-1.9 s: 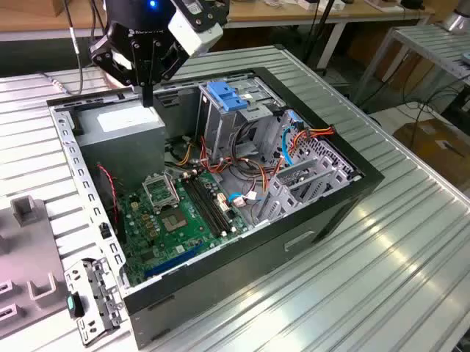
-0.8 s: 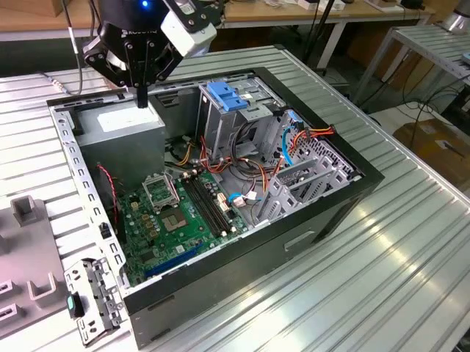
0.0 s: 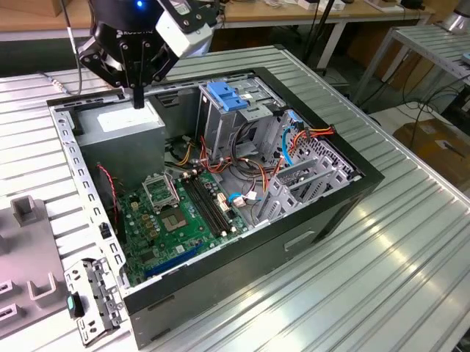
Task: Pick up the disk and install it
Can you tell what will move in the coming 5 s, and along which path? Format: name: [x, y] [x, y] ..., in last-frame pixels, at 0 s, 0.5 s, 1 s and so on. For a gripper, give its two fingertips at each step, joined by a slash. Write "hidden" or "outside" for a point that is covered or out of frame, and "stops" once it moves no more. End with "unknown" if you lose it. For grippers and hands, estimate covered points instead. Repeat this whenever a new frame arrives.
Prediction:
gripper: [141, 107]/[140, 107] [137, 108]/[136, 108] [134, 108]/[134, 108] [131, 109]/[131, 109] [129, 109]/[128, 110] [126, 110]/[125, 110] [123, 111]/[122, 111] [119, 112]/[119, 112] [115, 112]/[115, 113] [111, 113]/[111, 113] [105, 115]/[105, 115]

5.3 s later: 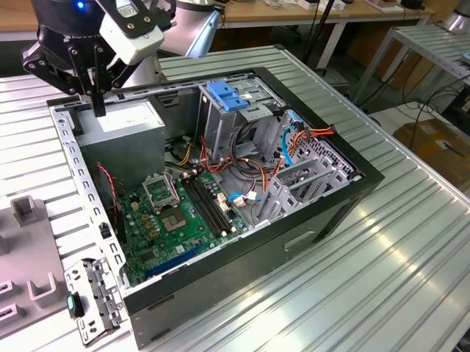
gripper: [103, 115]/[102, 115] [99, 116]/[99, 116] [95, 117]/[95, 117] [92, 118]/[91, 118] [88, 118]/[88, 119] [86, 119]/[85, 119] [83, 120]/[83, 120] [80, 120]/[80, 120] [78, 121]/[77, 121] [75, 122]/[74, 122] [71, 122]/[70, 123]

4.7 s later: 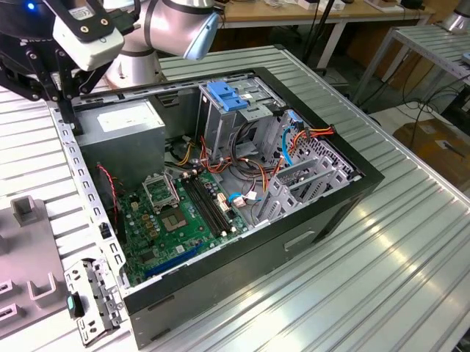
gripper: [73, 122]/[73, 122] [70, 123]/[69, 123] [67, 123]/[66, 123] [64, 124]/[63, 124] [60, 125]/[60, 125] [57, 126]/[57, 126] [54, 126]/[53, 127] [50, 127]/[50, 127] [47, 128]/[47, 128] [43, 129]/[42, 129] [40, 130]/[39, 130]

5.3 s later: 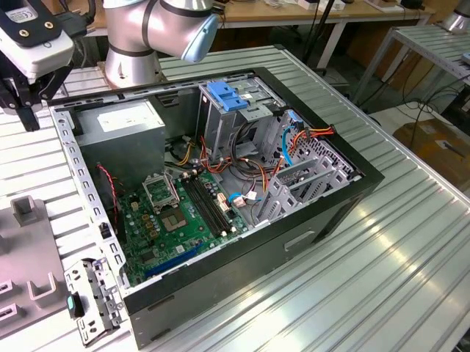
gripper: [38, 130]/[37, 130] [34, 131]/[33, 131] [30, 132]/[30, 132] [27, 133]/[26, 133] [22, 134]/[22, 134] [18, 134]/[18, 135] [15, 135]/[14, 135] [11, 136]/[11, 136] [8, 137]/[7, 137] [4, 138]/[4, 138] [1, 138]/[0, 139]

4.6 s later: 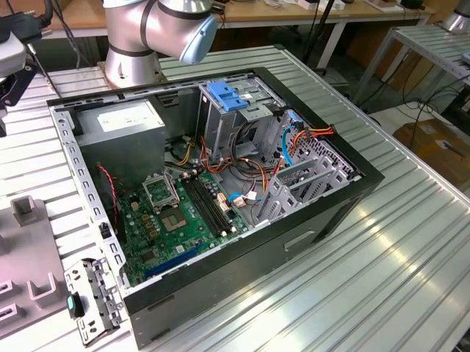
gripper: [4, 138]/[3, 138] outside outside outside outside outside outside outside outside outside outside

